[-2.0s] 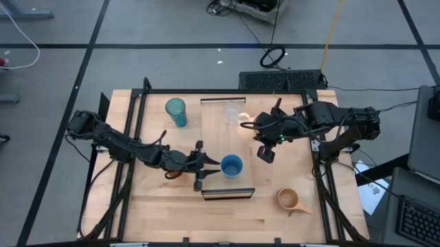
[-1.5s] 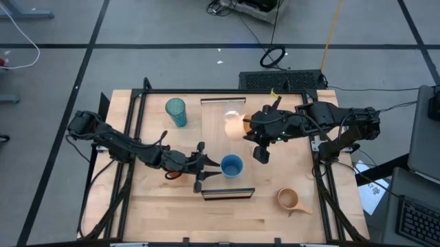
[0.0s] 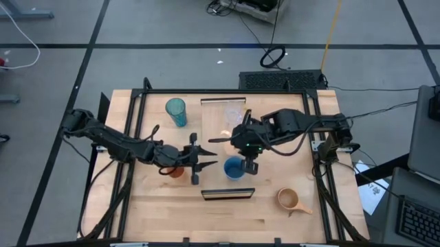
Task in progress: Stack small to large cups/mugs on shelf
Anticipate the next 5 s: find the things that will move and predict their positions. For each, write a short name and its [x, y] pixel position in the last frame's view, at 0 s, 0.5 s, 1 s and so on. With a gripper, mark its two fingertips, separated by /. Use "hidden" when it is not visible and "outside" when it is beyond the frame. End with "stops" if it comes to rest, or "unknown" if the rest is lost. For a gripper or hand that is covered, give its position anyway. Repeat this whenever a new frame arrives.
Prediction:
white mug with orange interior: [233, 142] [234, 142] [233, 139] [233, 137] [234, 136] [233, 135] [229, 132] [230, 130] [235, 131] [237, 131] [239, 129]
robot's left gripper: [217, 155]/[217, 161] [212, 139]/[213, 146] [214, 129]/[216, 142] [216, 132]/[217, 139] [218, 131]/[219, 136] [218, 132]/[218, 135] [214, 131]/[214, 134] [212, 128]/[213, 131] [220, 131]/[221, 133] [221, 129]/[221, 132] [220, 123]/[220, 126]
robot's right gripper: [239, 152]/[239, 152] [239, 151]/[239, 151] [238, 148]/[238, 148] [238, 146]/[238, 146] [237, 146]/[237, 146] [235, 147]/[235, 145] [233, 148]/[232, 139] [227, 141]/[227, 131] [230, 137]/[232, 127] [234, 139]/[235, 129] [241, 143]/[242, 133]

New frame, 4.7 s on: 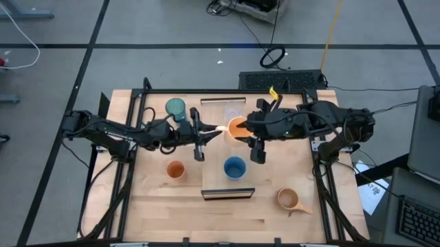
white mug with orange interior: [238, 130] [240, 128] [241, 128] [240, 130] [240, 125] [235, 135] [236, 139] stops
robot's left gripper: [221, 129]/[222, 132] [223, 125]/[223, 127] [225, 127]/[225, 130] [225, 127]/[226, 132] [214, 120]/[217, 135] [193, 125]/[197, 136] [193, 132]/[196, 142] [193, 134]/[195, 144] [193, 134]/[195, 144] [193, 139]/[194, 150] [207, 170]/[207, 174]
robot's right gripper: [235, 137]/[236, 127] [241, 143]/[242, 133] [244, 140]/[244, 135] [242, 138]/[242, 138] [240, 134]/[240, 134] [231, 142]/[231, 142] [231, 146]/[231, 145] [229, 147]/[229, 146] [228, 149]/[230, 144] [228, 147]/[232, 137] [242, 150]/[247, 139]

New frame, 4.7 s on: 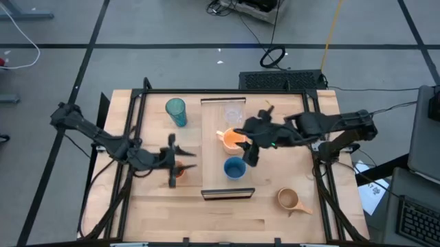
robot's left gripper: [197, 157]/[197, 166] [211, 175]/[211, 177] [215, 170]/[216, 172] [219, 168]/[219, 170] [225, 171]/[225, 173] [225, 173]/[225, 175] [213, 166]/[213, 168] [212, 164]/[212, 166] [203, 161]/[204, 163] [194, 163]/[194, 165] [190, 164]/[190, 166]
robot's right gripper: [235, 143]/[239, 133] [247, 155]/[252, 144] [255, 163]/[259, 154] [255, 172]/[256, 166] [256, 170]/[257, 165] [256, 173]/[257, 167] [249, 176]/[250, 171] [248, 177]/[249, 171] [250, 180]/[250, 175] [255, 181]/[256, 175] [263, 186]/[264, 181]

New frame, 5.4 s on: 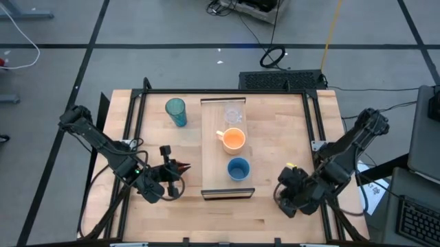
wooden cup with handle: hidden hidden [291, 201] [291, 201] [291, 201] [291, 201] [291, 201] [290, 203] [287, 198] [286, 188] [285, 178]
robot's right gripper: [277, 200]/[280, 196] [289, 214]/[292, 210] [295, 224]/[302, 213] [301, 223]/[307, 210] [303, 216]/[309, 203] [301, 213]/[307, 201] [301, 211]/[304, 205] [301, 211]/[303, 208] [299, 210]/[300, 207] [296, 201]/[297, 197] [294, 189]/[295, 185]

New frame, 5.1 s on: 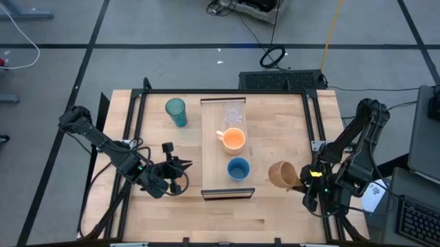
wooden cup with handle: [285, 176] [283, 164] [280, 152] [262, 138] [244, 125] [217, 117] [212, 105] [211, 100] [209, 102] [207, 104] [205, 106]
robot's left gripper: [192, 161]/[192, 163] [192, 161]/[192, 163] [193, 162]/[194, 164] [194, 162]/[194, 164] [190, 155]/[191, 157] [182, 151]/[183, 153] [186, 139]/[188, 148] [198, 125]/[198, 133] [208, 122]/[203, 125] [206, 112]/[201, 116] [202, 113]/[198, 115]
robot's right gripper: [293, 187]/[294, 183] [287, 179]/[288, 175] [277, 163]/[278, 158] [267, 137]/[269, 133] [243, 125]/[245, 121] [221, 118]/[224, 115] [225, 102]/[228, 99] [221, 99]/[224, 96] [220, 102]/[223, 98] [218, 106]/[220, 102] [217, 108]/[219, 104]

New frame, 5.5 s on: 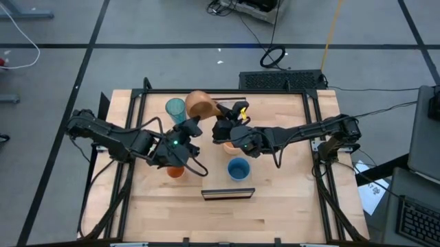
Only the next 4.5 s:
wooden cup with handle: [203, 106] [202, 108] [201, 109] [201, 113] [201, 115] [202, 116] [203, 117] [204, 119] [201, 112] [192, 106]
robot's left gripper: [200, 115]/[197, 116] [199, 114]/[196, 117] [199, 117]/[198, 118] [199, 123]/[198, 124] [199, 125]/[198, 126] [199, 124]/[198, 125] [199, 125]/[199, 125] [201, 129]/[201, 130] [201, 122]/[201, 123] [191, 121]/[191, 123]
robot's right gripper: [215, 110]/[217, 107] [214, 113]/[215, 109] [214, 114]/[216, 111] [213, 120]/[215, 115] [211, 126]/[215, 117] [209, 133]/[216, 118] [209, 137]/[216, 120] [222, 142]/[234, 126] [239, 164]/[253, 146] [251, 162]/[266, 146]

